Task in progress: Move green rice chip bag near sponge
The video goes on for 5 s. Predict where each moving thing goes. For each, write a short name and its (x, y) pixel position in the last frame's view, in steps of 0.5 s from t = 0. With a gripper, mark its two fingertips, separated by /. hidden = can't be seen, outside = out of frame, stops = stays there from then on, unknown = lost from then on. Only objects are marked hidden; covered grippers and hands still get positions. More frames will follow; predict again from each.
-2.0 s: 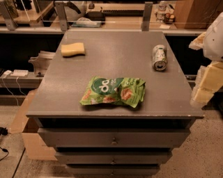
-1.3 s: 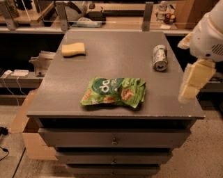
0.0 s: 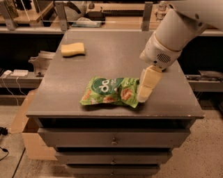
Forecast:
green rice chip bag: (114, 91) (114, 91) (114, 91) (114, 91) (114, 91) (113, 91) (113, 90) (115, 77) (121, 61) (119, 58) (112, 47)
robot gripper: (141, 100)/(141, 56) (133, 103)/(132, 61) (127, 107)/(125, 66) (125, 108)/(123, 68) (125, 107)/(124, 68) (123, 104)/(122, 75) (122, 101)/(122, 79) (125, 87)/(126, 66) (130, 71)/(132, 51) (127, 69)/(130, 48) (118, 57)/(122, 40)

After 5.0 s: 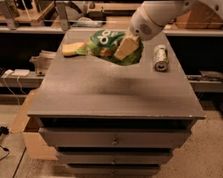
green rice chip bag: (112, 47) (98, 35) (95, 32) (93, 31) (89, 30) (90, 30) (90, 34) (90, 37) (91, 39) (93, 40) (94, 42)
robot gripper: (118, 57)/(122, 40) (102, 43)/(108, 29) (97, 41)/(104, 27) (94, 39)/(102, 26) (90, 37)/(97, 26) (90, 36)/(98, 26) (88, 40)/(97, 30) (88, 42)/(97, 33) (89, 44)/(98, 35) (90, 45)/(99, 36) (89, 46)/(99, 37)

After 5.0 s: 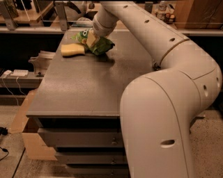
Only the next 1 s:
robot gripper: (89, 46)/(99, 37) (82, 46)/(107, 35) (83, 42)/(110, 29)

